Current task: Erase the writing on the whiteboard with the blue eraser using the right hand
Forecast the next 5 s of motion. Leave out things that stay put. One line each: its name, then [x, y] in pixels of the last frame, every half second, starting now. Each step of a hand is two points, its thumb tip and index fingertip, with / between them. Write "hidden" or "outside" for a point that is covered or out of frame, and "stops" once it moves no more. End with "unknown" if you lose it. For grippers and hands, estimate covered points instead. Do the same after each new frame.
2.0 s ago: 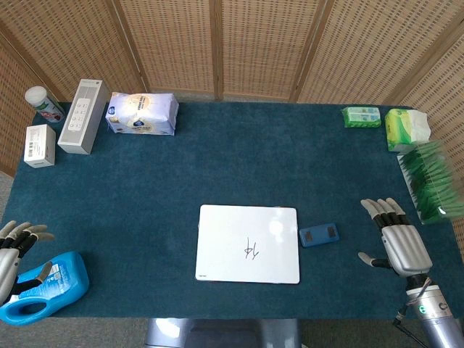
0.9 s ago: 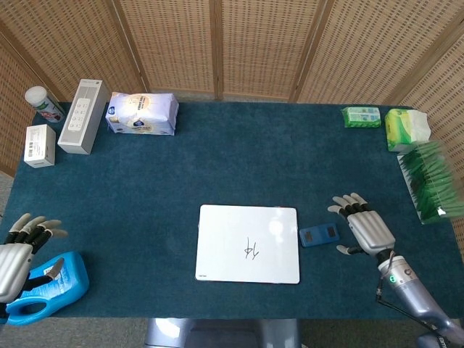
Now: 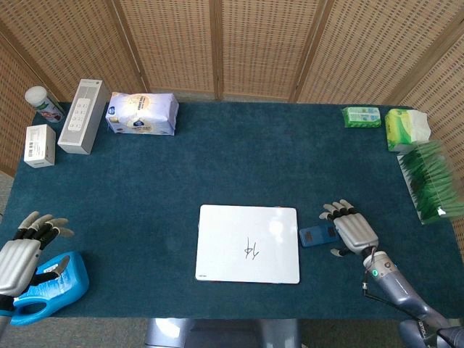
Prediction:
blue eraser: [319, 235] [319, 235] [317, 236] [310, 234] [300, 237] [271, 253] [247, 259] [238, 257] [239, 255] [241, 252] [244, 250]
left robot hand: [68, 257]/[72, 234] [62, 257]/[66, 235] [58, 257]/[62, 234] [59, 256]/[63, 232] [61, 255]/[65, 231] [61, 253]/[66, 230] [57, 254]/[61, 229] [52, 255]/[56, 229] stops
right robot hand: [332, 251]/[320, 217] [328, 249]/[320, 222] [324, 246]/[318, 224] [317, 245]/[312, 222] [306, 248]/[302, 225] [278, 264]/[272, 241] [254, 269]/[247, 247] [245, 266]/[238, 245] [245, 264]/[238, 244] [247, 261]/[241, 242] [251, 258]/[245, 240]

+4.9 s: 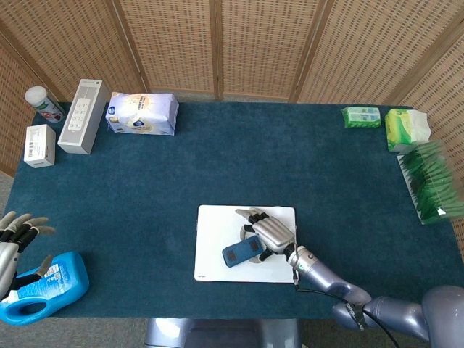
blue eraser: [243, 251] [251, 245] [254, 247] [244, 250] [248, 246] [254, 245] [252, 248] [236, 257] [237, 257] [253, 249] [250, 249]
small whiteboard: [246, 244] [246, 244] [246, 244] [246, 244] [246, 244] [246, 244] [242, 246] [236, 249] [236, 249] [245, 245] [247, 244]
right robot hand: [249, 260]/[243, 241] [258, 254]/[252, 235] [260, 257]/[254, 237] [251, 260]/[244, 240] [254, 254]/[249, 236] [260, 254]/[255, 235] [258, 257]/[252, 238] [243, 266]/[236, 246] [244, 266]/[237, 247] [259, 258]/[253, 238] [256, 259]/[250, 239]

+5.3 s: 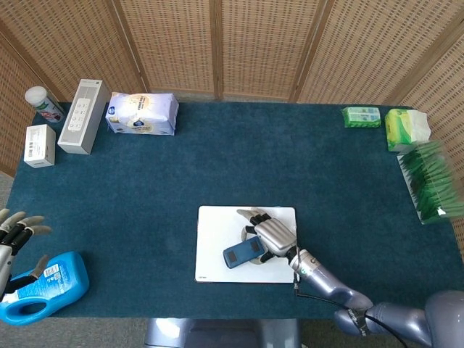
blue eraser: [244, 252] [255, 250] [264, 246] [252, 244] [246, 241] [260, 238] [249, 242] [250, 242] [264, 242] [256, 252] [263, 249]
right robot hand: [251, 261]/[244, 241] [262, 259]/[256, 239] [270, 255]/[264, 235] [258, 252]/[253, 234] [252, 250]/[246, 231] [267, 247]/[261, 228] [256, 251]/[250, 231] [257, 251]/[251, 232] [270, 251]/[265, 232] [262, 261]/[256, 242] [269, 258]/[264, 239]

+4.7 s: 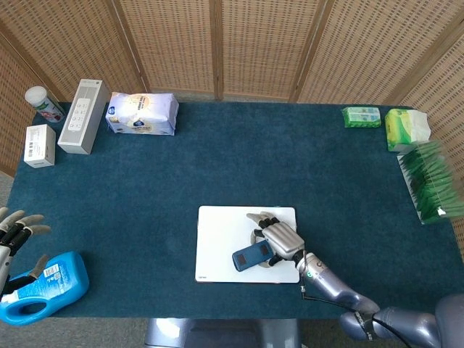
blue eraser: [253, 255] [269, 246] [255, 252] [255, 254] [263, 246] [263, 243] [260, 253] [279, 240] [271, 234] [258, 250] [264, 252]
small whiteboard: [247, 244] [247, 244] [247, 244] [249, 244] [249, 244] [250, 243] [251, 243] [258, 241] [260, 240] [260, 240] [265, 238]
left robot hand: [46, 256]/[50, 229] [51, 255]/[54, 228] [51, 254]/[55, 228] [52, 254]/[56, 228] [53, 254]/[57, 227] [53, 254]/[56, 227] [52, 254]/[55, 228] [55, 254]/[59, 227] [62, 253]/[67, 226] stops
right robot hand: [260, 264]/[253, 245] [276, 255]/[271, 235] [261, 261]/[255, 241] [261, 264]/[255, 244] [269, 256]/[264, 236] [270, 253]/[264, 233] [266, 261]/[260, 242] [286, 250]/[281, 230] [277, 245]/[273, 224] [264, 259]/[259, 239] [270, 261]/[266, 241]

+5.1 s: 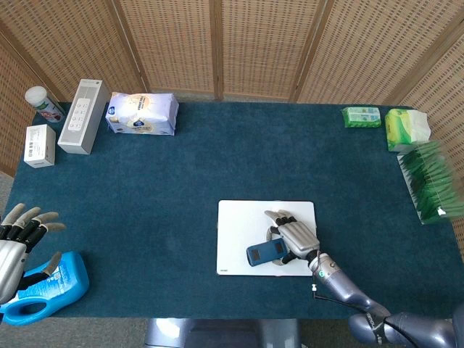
blue eraser: [267, 252] [289, 239] [284, 242] [269, 250] [265, 241] [274, 235] [278, 242] [283, 255] [282, 245] [276, 239] [284, 249]
small whiteboard: [267, 238] [268, 238] [268, 238] [268, 238] [268, 238] [268, 238] [268, 238] [268, 238] [268, 238] [268, 237] [276, 245]
left robot hand: [59, 253]/[65, 226] [58, 253]/[62, 226] [56, 254]/[61, 227] [55, 254]/[60, 228] [52, 255]/[56, 229] [53, 255]/[57, 229] [53, 255]/[57, 229] [53, 256]/[57, 230] [51, 257]/[56, 230] [50, 257]/[54, 230] [54, 257]/[58, 230]
right robot hand: [273, 261]/[268, 241] [294, 249]/[291, 228] [290, 252]/[287, 231] [275, 260]/[270, 240] [271, 250]/[266, 230] [279, 245]/[275, 225] [284, 252]/[280, 232] [289, 266]/[286, 244] [288, 255]/[284, 234] [281, 249]/[278, 228] [290, 259]/[287, 239]

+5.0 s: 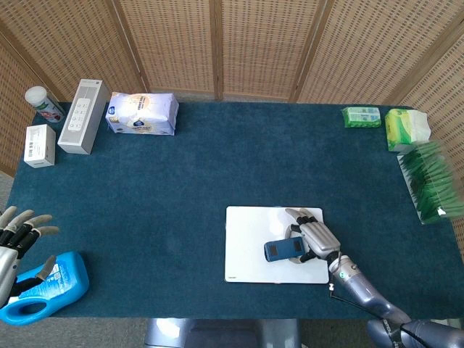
blue eraser: [284, 249] [277, 251] [256, 232] [273, 220] [289, 222] [305, 223] [302, 234] [306, 236] stops
left robot hand: [54, 257]/[58, 230] [53, 258]/[57, 231] [55, 257]/[58, 230] [69, 253]/[73, 228] [77, 251]/[82, 226] [79, 251]/[85, 226] stops
right robot hand: [290, 259]/[287, 239] [283, 260]/[278, 240] [263, 242]/[258, 221] [279, 231]/[276, 209] [294, 233]/[293, 210] [309, 234]/[309, 212] [307, 245]/[307, 223] [310, 244]/[307, 219] [311, 245]/[307, 223] [313, 246]/[310, 223] [313, 246]/[311, 225]

